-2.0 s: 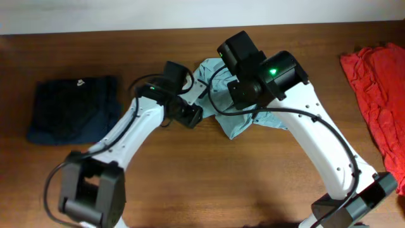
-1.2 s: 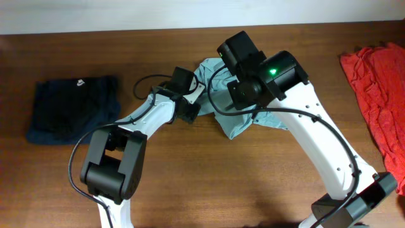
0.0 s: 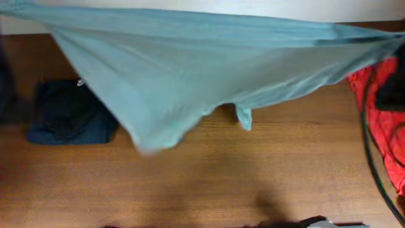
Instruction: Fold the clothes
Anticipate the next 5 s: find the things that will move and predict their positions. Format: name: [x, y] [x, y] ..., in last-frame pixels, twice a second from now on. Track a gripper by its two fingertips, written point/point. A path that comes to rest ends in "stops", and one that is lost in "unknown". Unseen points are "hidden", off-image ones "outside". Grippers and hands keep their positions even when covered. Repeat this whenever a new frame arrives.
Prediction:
light blue t-shirt: [184, 67] [191, 96] [209, 114] [218, 118] [214, 119] [214, 119] [214, 119] [214, 119] [217, 120] [230, 122] [230, 122]
robot's left gripper: outside outside outside outside/[158, 3] outside/[106, 1] [58, 68]/[92, 70] [128, 131]/[145, 129] [127, 142]/[142, 138] [114, 144]/[129, 138] [112, 141]/[135, 132] [125, 128]/[130, 126]
robot's right gripper: outside outside [317, 20]/[318, 20] [326, 33]/[351, 34] [356, 36]/[387, 41] [367, 85]/outside [293, 140]/[309, 146] [288, 159]/[303, 167] [303, 163]/[303, 164] [337, 145]/[337, 145] [337, 145]/[337, 145]

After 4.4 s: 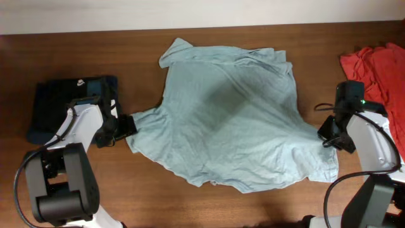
light blue t-shirt: [230, 122] [230, 122] [230, 122] [230, 122] [228, 120] [219, 115] [201, 106] stops
robot's left gripper: [111, 143]/[133, 134] [118, 131]/[136, 124] [106, 87]/[106, 87] [127, 104]/[144, 100] [143, 115]/[144, 114] [120, 74]/[120, 74] [87, 63]/[104, 60] [130, 71]/[130, 71] [141, 72]/[141, 72] [135, 77]/[136, 77] [197, 133]/[203, 139]
robot's right gripper: [336, 144]/[336, 145] [337, 145]/[337, 145] [336, 150]/[336, 150] [323, 141]/[348, 156] [319, 139]/[343, 154] [314, 137]/[338, 151] [291, 119]/[311, 129] [257, 134]/[258, 134] [253, 163]/[253, 163] [227, 149]/[229, 149] [289, 107]/[309, 117]

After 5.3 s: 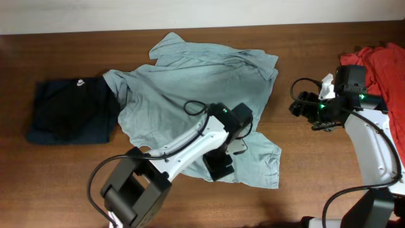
light blue t-shirt: [201, 109] [201, 109] [200, 110] [196, 112] [192, 115] [190, 117] [190, 117] [195, 118] [203, 120] [205, 118] [216, 117]
robot's left gripper: [202, 151]/[216, 177] [208, 173]/[217, 201] [213, 168]/[217, 184] [199, 179]/[199, 179] [184, 195]/[184, 195] [173, 202]/[173, 202] [169, 196]/[169, 196] [153, 184]/[153, 184] [137, 173]/[137, 173] [132, 167]/[132, 167] [112, 117]/[112, 117]
robot's right gripper: [290, 108]/[310, 118] [290, 109]/[309, 119] [290, 109]/[309, 119] [289, 105]/[306, 113] [260, 94]/[274, 97] [263, 80]/[279, 85] [266, 89]/[270, 91] [300, 106]/[300, 106] [329, 118]/[329, 118] [331, 121]/[331, 121] [363, 114]/[364, 115]

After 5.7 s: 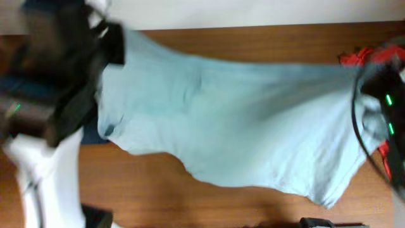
light blue t-shirt: [239, 118] [236, 90] [245, 94] [252, 97] [253, 99] [253, 99] [253, 99] [253, 99] [253, 99] [253, 99] [248, 101]
robot's left gripper: [103, 22]/[103, 22] outside [116, 55]/[125, 59] [154, 82]/[162, 87] [198, 114]/[204, 120] [217, 139]/[220, 144] [164, 142]/[164, 142] [175, 142]/[176, 142] [188, 134]/[204, 138] [196, 131]/[210, 132] [191, 139]/[191, 139]
robot's right gripper: [389, 55]/[390, 55] outside [342, 76]/[342, 76] [324, 98]/[342, 100] [323, 97]/[346, 100] stops

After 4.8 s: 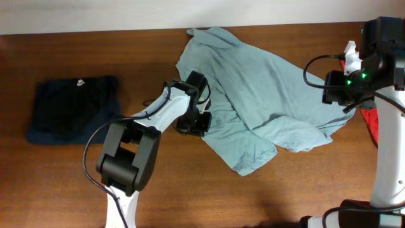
light blue t-shirt: [253, 99] [237, 104] [225, 110] [221, 111] [217, 110] [216, 109] [216, 109] [216, 109] [216, 109] [220, 111] [225, 113]
robot's left gripper: [202, 135]/[202, 135] [143, 131]/[143, 131] [120, 140]/[120, 140] [117, 140]/[117, 140] [117, 139]/[117, 139] [118, 138]/[118, 138] [98, 118]/[123, 114] [63, 83]/[105, 77] [70, 81]/[111, 75] [70, 83]/[112, 77] [74, 83]/[114, 78]
robot's right gripper: [323, 96]/[346, 100] [320, 87]/[341, 91] [320, 89]/[326, 92] [306, 100]/[306, 100] [307, 61]/[307, 61] [310, 51]/[314, 53] [349, 20]/[363, 22] [368, 121]/[400, 130] [283, 125]/[300, 131] [280, 141]/[296, 146] [298, 155]/[299, 156]

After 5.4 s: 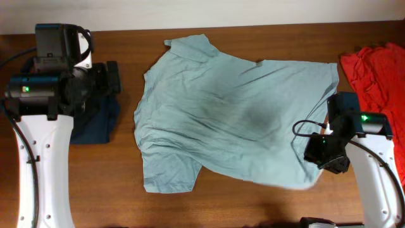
light blue t-shirt: [229, 115] [229, 115] [229, 115] [229, 115] [229, 115] [231, 117] [232, 118] [232, 118] [227, 116] [214, 113] [201, 110]
robot's left gripper: [74, 82]/[114, 77] [73, 80]/[114, 75] [73, 80]/[114, 75] [73, 80]/[114, 75] [74, 81]/[114, 75] [73, 81]/[114, 75] [77, 76]/[117, 74] [160, 73]/[160, 73] [172, 83]/[172, 83] [137, 78]/[137, 78] [113, 80]/[114, 80]
robot's right gripper: [307, 159]/[323, 166] [298, 143]/[318, 152] [297, 147]/[311, 151] [290, 149]/[305, 152] [314, 161]/[314, 161] [342, 167]/[343, 168] [340, 149]/[358, 167] [327, 100]/[338, 106] [309, 113]/[320, 116] [309, 116]/[319, 119] [304, 122]/[315, 127]

